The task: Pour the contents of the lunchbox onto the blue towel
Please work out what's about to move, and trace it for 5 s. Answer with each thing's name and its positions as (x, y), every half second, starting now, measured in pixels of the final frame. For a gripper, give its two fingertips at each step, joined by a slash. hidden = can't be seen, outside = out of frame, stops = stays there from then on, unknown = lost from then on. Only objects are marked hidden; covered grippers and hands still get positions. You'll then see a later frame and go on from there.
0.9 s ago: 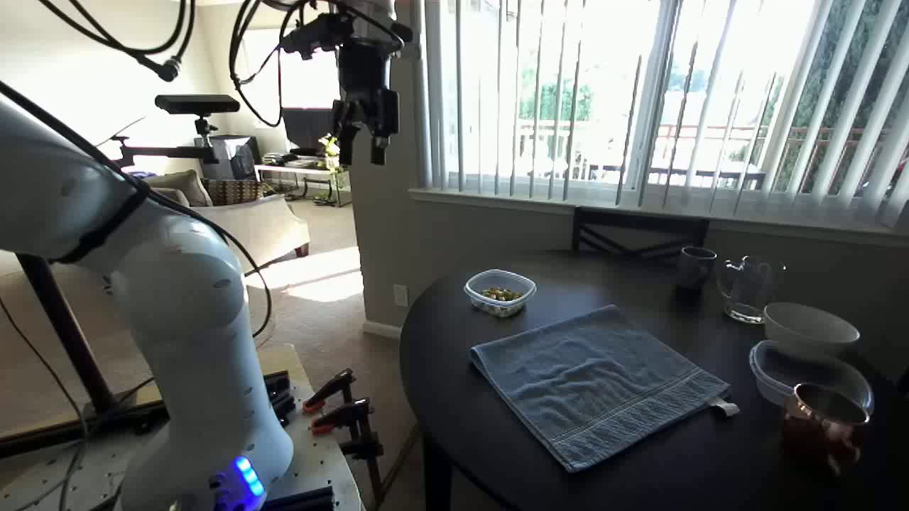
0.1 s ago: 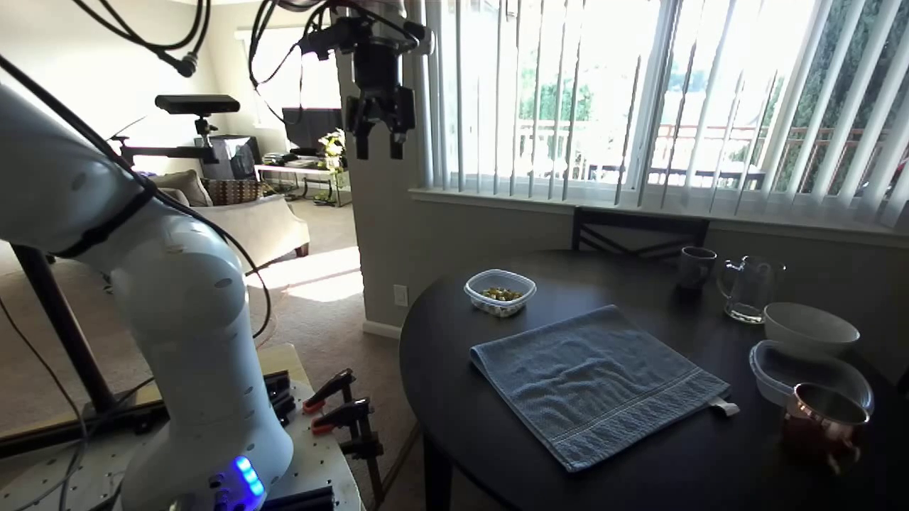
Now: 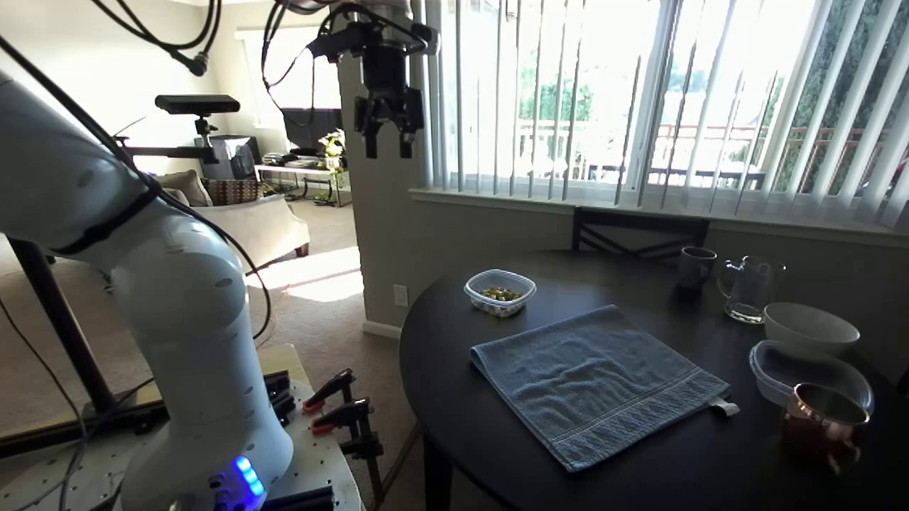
clear plastic lunchbox: (500, 292) (500, 292) (500, 292) (500, 292) (500, 292) (500, 292) (500, 292) (513, 287) stops
yellow food pieces: (498, 297) (498, 297) (498, 297) (498, 297) (498, 297) (498, 297) (498, 297) (513, 294) (522, 295) stops
gripper: (406, 158)/(374, 159) (475, 194)/(444, 189) (494, 237)/(467, 229) (519, 261)/(493, 252) (519, 272)/(493, 262) (532, 279)/(507, 268) (553, 301)/(528, 289) (551, 306)/(537, 299) (542, 306)/(540, 305) (540, 301)/(540, 301) (543, 298)/(542, 297)

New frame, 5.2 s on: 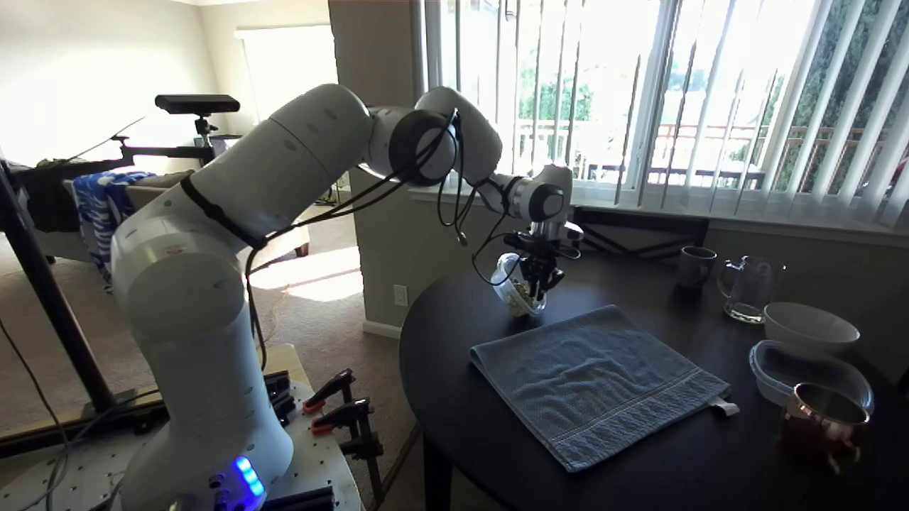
clear plastic lunchbox: (518, 285) (512, 301) (511, 307) (511, 307) (511, 307) (511, 306) (514, 298) (528, 279) (557, 282) (571, 282) (587, 277)
yellow food pieces: (521, 295) (515, 308) (514, 312) (516, 312) (516, 312) (516, 311) (518, 303) (529, 284) (556, 290) (570, 292) (586, 293)
gripper: (540, 301)/(534, 298) (532, 305)/(511, 298) (542, 302)/(510, 294) (561, 305)/(527, 298) (564, 318)/(538, 311) (548, 319)/(539, 316) (543, 310)/(540, 309) (559, 282)/(558, 281) (583, 290)/(581, 289) (588, 278)/(586, 278) (598, 251)/(598, 252)

